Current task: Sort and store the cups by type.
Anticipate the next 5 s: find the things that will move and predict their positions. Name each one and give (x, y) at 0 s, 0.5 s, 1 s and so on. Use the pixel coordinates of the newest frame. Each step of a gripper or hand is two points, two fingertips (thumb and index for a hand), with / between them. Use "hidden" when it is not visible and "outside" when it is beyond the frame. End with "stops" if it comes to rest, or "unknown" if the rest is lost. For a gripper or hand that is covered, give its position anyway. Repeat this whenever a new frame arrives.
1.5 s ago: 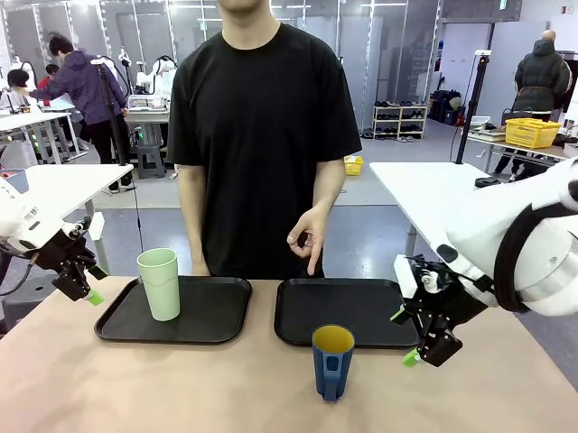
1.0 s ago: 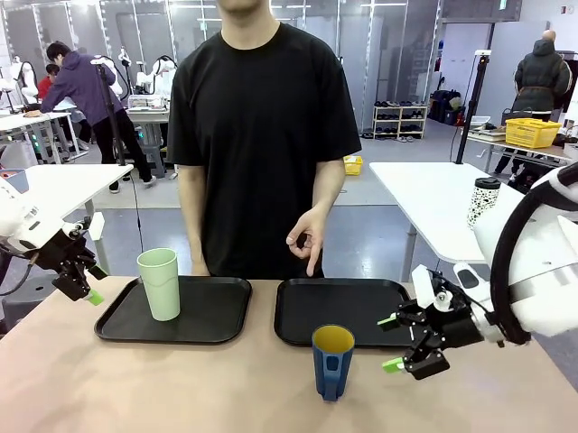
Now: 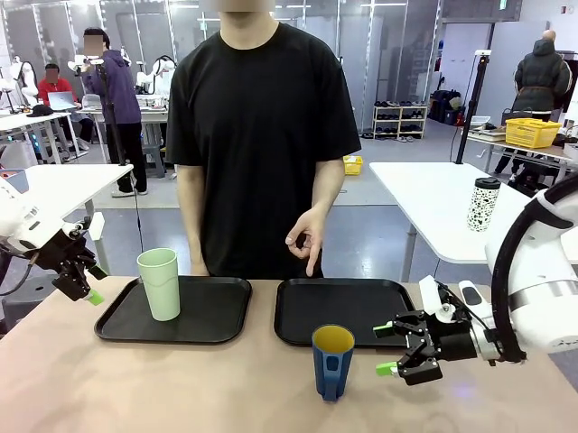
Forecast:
blue mug with yellow interior: (332, 362) (332, 362) (332, 362) (332, 362) (332, 362) (333, 362) (333, 363) (333, 362) (333, 356) (333, 329) (334, 320)
hand on the right: (288, 242)/(309, 274) (286, 242)/(306, 275) (284, 243)/(303, 275) (284, 242)/(304, 275) (285, 242)/(306, 275) (286, 243)/(306, 275) (286, 243)/(307, 276) (287, 247)/(301, 267) (295, 255)/(301, 265) (320, 275)/(325, 289) (318, 276)/(322, 290)
robot's right gripper: (374, 336)/(375, 372) (361, 341)/(364, 376) (350, 345)/(355, 379) (341, 345)/(347, 379) (334, 344)/(341, 377) (324, 349)/(331, 382) (317, 352)/(325, 386) (314, 356)/(320, 382) (313, 355)/(319, 381) (313, 321)/(318, 347) (315, 318)/(320, 343)

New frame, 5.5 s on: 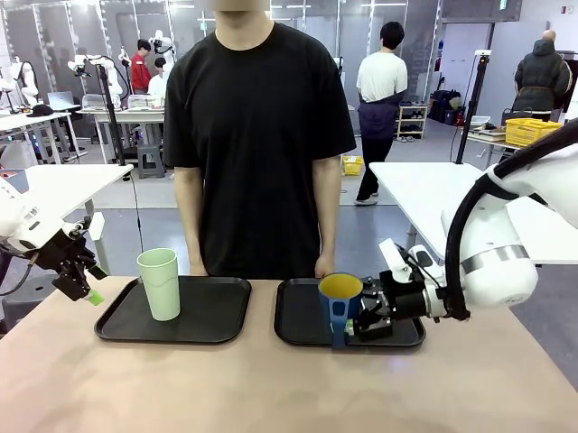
blue mug with yellow interior: (340, 308) (347, 280) (351, 265) (352, 275) (351, 289) (352, 295) stops
hand on the left: (206, 281)/(202, 294) (206, 281)/(202, 294) (206, 281)/(203, 294) (208, 281)/(204, 294) (209, 281)/(205, 294) (211, 281)/(207, 294) (214, 281)/(210, 294) (219, 281)/(216, 294) (225, 281)/(222, 294) (227, 281)/(223, 294) (221, 280)/(218, 293)
hand on the right: (317, 276)/(322, 290) (319, 276)/(324, 290) (320, 276)/(325, 290) (321, 276)/(325, 290) (321, 276)/(326, 290) (324, 276)/(328, 290) (327, 277)/(331, 290) (333, 277)/(337, 291) (341, 278)/(345, 291) stops
robot's right gripper: (322, 306)/(326, 330) (335, 272)/(338, 290) (338, 258)/(340, 273) (339, 270)/(341, 286) (338, 285)/(340, 302) (338, 290)/(340, 306) (342, 288)/(345, 309) (344, 288)/(348, 309) (355, 292)/(358, 313) (382, 294)/(385, 315) (404, 290)/(404, 312)

